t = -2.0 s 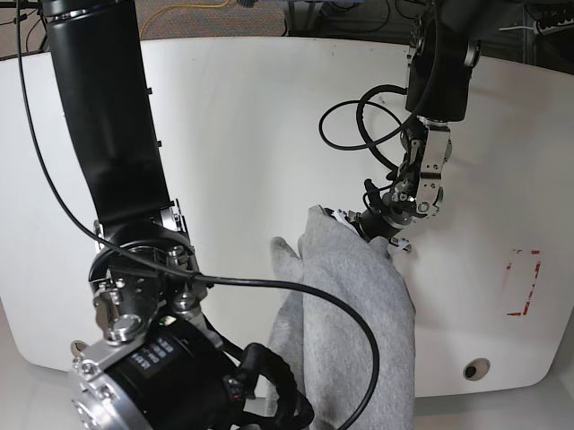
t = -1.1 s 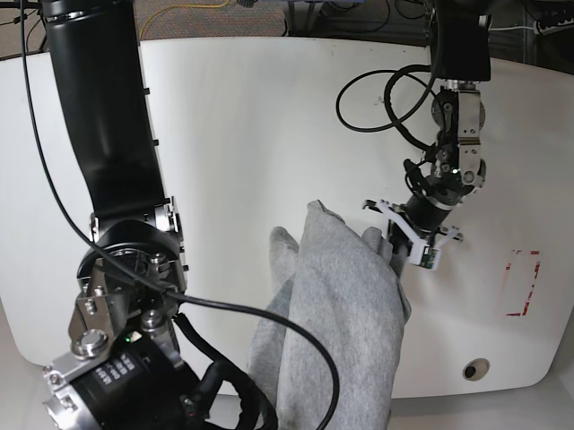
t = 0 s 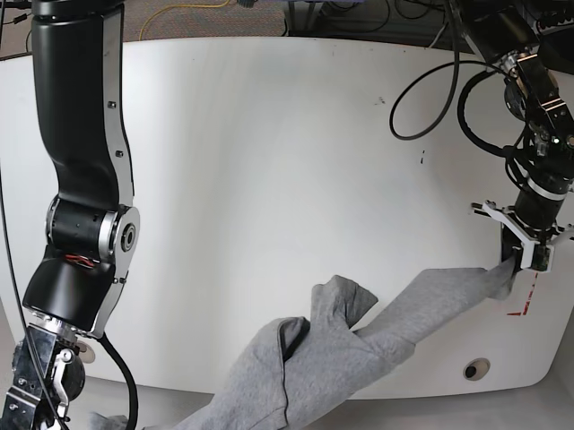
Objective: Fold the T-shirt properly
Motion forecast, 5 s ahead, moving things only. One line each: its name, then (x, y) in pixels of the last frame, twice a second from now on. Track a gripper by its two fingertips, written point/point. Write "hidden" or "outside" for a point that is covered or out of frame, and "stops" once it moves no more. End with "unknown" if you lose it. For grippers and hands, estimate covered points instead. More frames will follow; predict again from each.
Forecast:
grey T-shirt: (336, 355) (309, 345) (296, 260) (308, 224) (322, 196) (330, 179) (332, 170) (332, 167) (329, 168) stops
robot's left gripper: (512, 282)/(512, 282) (529, 299)/(529, 298) (516, 252)/(515, 252) (519, 201)/(518, 201) (519, 158)/(518, 158) (536, 135)/(536, 135) (536, 119)/(530, 117) (536, 114)/(497, 100) (521, 139)/(486, 127) (505, 182)/(469, 168) (493, 217)/(457, 202)
robot's right gripper: outside outside (99, 346)/(98, 346) (111, 259)/(110, 259) (118, 206)/(117, 206) (137, 164)/(136, 164) (143, 153)/(142, 153) (145, 154)/(143, 155) (144, 158)/(143, 158) (145, 164)/(144, 164) (143, 167)/(142, 167)

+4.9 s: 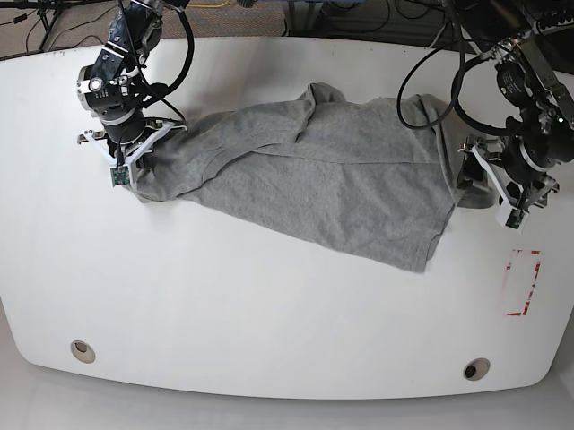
grey T-shirt: (326, 170) (328, 169) (328, 168) (328, 168) (328, 168) (329, 169) (330, 191) (332, 242) (338, 300) (346, 336) (351, 339)
robot's left gripper: (495, 210)/(459, 196) (500, 244)/(463, 234) (458, 272)/(426, 266) (433, 263)/(406, 263) (415, 260)/(399, 261) (402, 255)/(401, 255) (441, 266)/(440, 266) (484, 308)/(483, 308) (521, 369)/(520, 368) (567, 416)/(566, 416) (571, 409)/(570, 409)
robot's right gripper: (144, 167)/(143, 167) (143, 167)/(142, 167) (143, 166)/(142, 167) (143, 167)/(142, 167) (142, 170)/(141, 170) (141, 179)/(140, 179) (135, 216)/(134, 216) (126, 285)/(125, 285) (109, 383)/(107, 383) outside outside

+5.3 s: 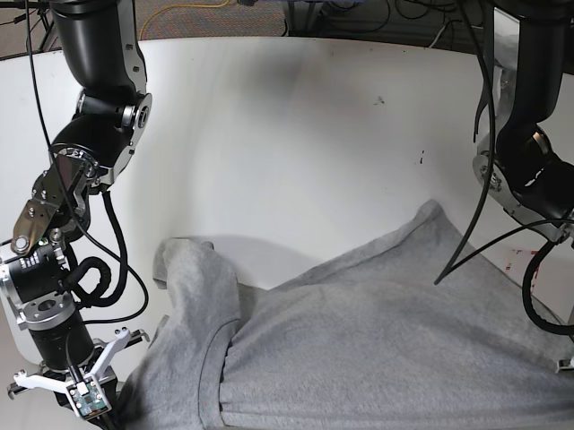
grey T-shirt: (354, 340) (356, 341) (359, 345) (350, 324) (337, 273) (337, 231) (349, 213) (359, 200) (361, 194) stops
robot's left gripper: outside outside outside (565, 416)/(564, 416) (554, 310)/(553, 310) (549, 215)/(548, 214) (561, 187)/(560, 187) (567, 179)/(566, 179) stops
robot's right gripper: outside outside outside (124, 407)/(122, 407) (151, 295)/(150, 295) (180, 215)/(179, 215) (189, 182)/(187, 182) (216, 141)/(186, 154) (208, 143)/(173, 154) (172, 190)/(136, 196) (186, 241)/(154, 244)

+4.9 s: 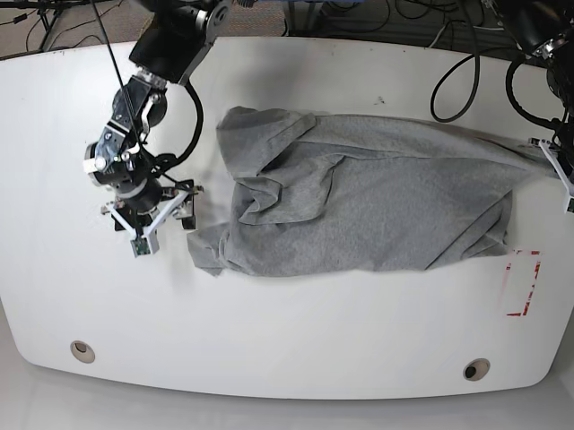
grey T-shirt: (361, 194) (361, 194) (361, 194) (352, 196) (344, 198) (338, 254) (331, 322) (327, 358) (323, 345) (316, 322) (324, 266)
robot's left gripper: (566, 180)/(565, 180) (559, 190)/(558, 189) (560, 188)/(559, 188) (554, 191)/(553, 191) (551, 237)/(550, 237) (562, 294)/(561, 294) outside outside outside outside outside/(572, 277)
robot's right gripper: (187, 231)/(153, 235) (202, 251)/(173, 252) (219, 245)/(191, 245) (213, 244)/(212, 244) (164, 264)/(163, 264) (108, 327)/(106, 327) (75, 399)/(74, 399) outside outside (51, 386)/(49, 386) (72, 287)/(71, 287)

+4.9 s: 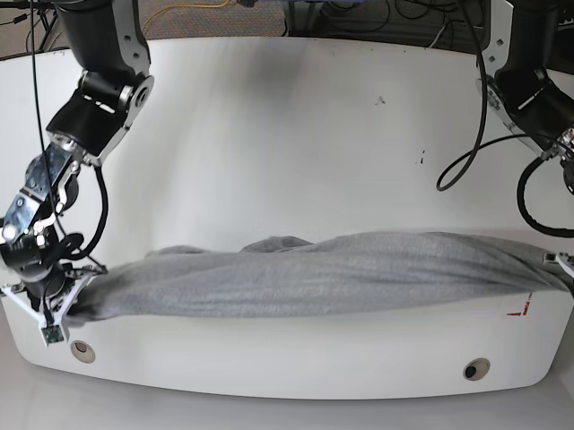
grey T-shirt: (323, 276) (327, 226) (318, 208) (316, 193) (314, 184) stops
robot's left gripper: outside (571, 216)/(570, 216) (563, 176)/(562, 176) (559, 165)/(558, 165) (559, 163)/(558, 163) (559, 164)/(558, 163) (559, 164)/(558, 164) (559, 165)/(558, 165) (556, 166)/(555, 166) (554, 171)/(553, 171) (554, 174)/(553, 174)
robot's right gripper: (69, 304)/(67, 305) (88, 226)/(87, 227) (92, 172)/(91, 172) (105, 142)/(103, 143) (118, 125)/(92, 129) (128, 131)/(77, 138) (132, 149)/(80, 157) (141, 173)/(89, 178) (141, 160)/(89, 166) (142, 169)/(90, 174) (142, 176)/(90, 181)

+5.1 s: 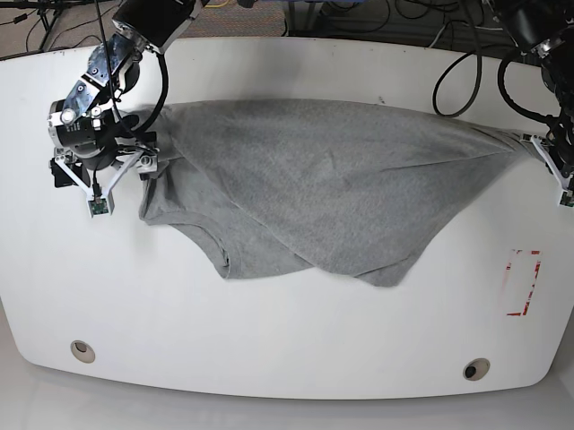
grey T-shirt: (314, 181) (314, 181) (314, 181) (314, 181) (314, 181) (314, 181) (314, 181) (306, 187) (288, 214) (288, 310) (296, 419)
robot's left gripper: (554, 174)/(553, 174) (555, 174)/(554, 174) (556, 174)/(555, 174) (555, 174)/(554, 174) (555, 174)/(554, 174) (555, 174)/(554, 174) (555, 174)/(554, 174) (550, 180)/(549, 180) (543, 227)/(542, 227) (562, 320)/(560, 320) outside
robot's right gripper: (142, 181)/(90, 185) (159, 213)/(111, 215) (190, 275)/(146, 274) (229, 280)/(187, 285) (259, 277)/(219, 283) (269, 269)/(230, 279) (270, 266)/(239, 276) (237, 271)/(236, 272) (197, 310)/(196, 311) (134, 398)/(132, 399) outside

